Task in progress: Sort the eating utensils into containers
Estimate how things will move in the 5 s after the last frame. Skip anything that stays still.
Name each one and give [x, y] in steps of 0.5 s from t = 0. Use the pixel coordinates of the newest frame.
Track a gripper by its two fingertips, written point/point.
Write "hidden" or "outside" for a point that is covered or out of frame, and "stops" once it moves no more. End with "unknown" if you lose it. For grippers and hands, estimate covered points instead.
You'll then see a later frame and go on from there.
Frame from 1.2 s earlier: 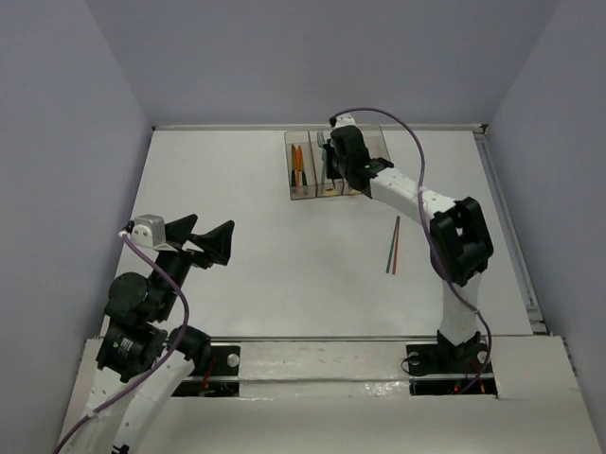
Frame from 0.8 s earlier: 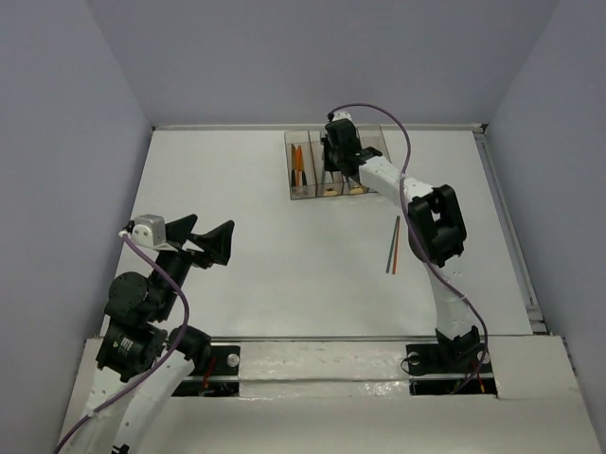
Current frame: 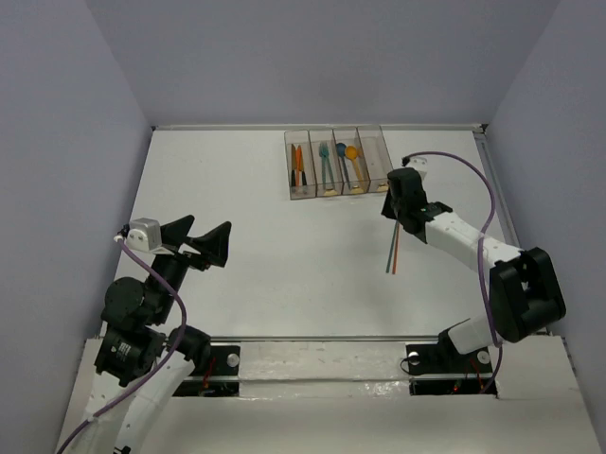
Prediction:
orange chopstick: [396, 245] [396, 245] [398, 245] [393, 218] [382, 167] [375, 148] [369, 158] [365, 166] stops
teal chopstick: [392, 244] [391, 244] [384, 244] [384, 244] [384, 244] [384, 244] [384, 244] [384, 244] [387, 243] [390, 226] [385, 169]
right gripper: [383, 214]/[400, 218] [391, 246]/[403, 248] [392, 249]/[401, 250] [389, 222]/[395, 223] [379, 172]/[384, 172] [372, 154]/[378, 154] [372, 167]/[385, 168] [373, 218]/[392, 221] [378, 247]/[391, 250] [385, 234]/[391, 236] [382, 181]/[387, 181]

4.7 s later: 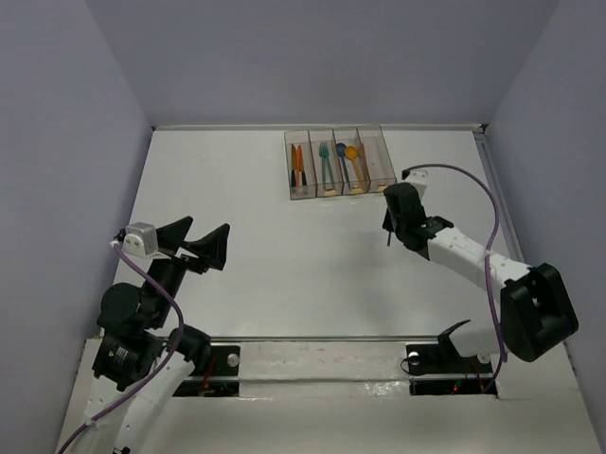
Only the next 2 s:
teal chopstick: [392, 215] [381, 139] [375, 150] [373, 163] [372, 166]
right gripper: [387, 225]/[393, 226] [378, 151]/[383, 151] [373, 157]/[379, 157] [371, 151]/[387, 152] [407, 170]/[437, 165]

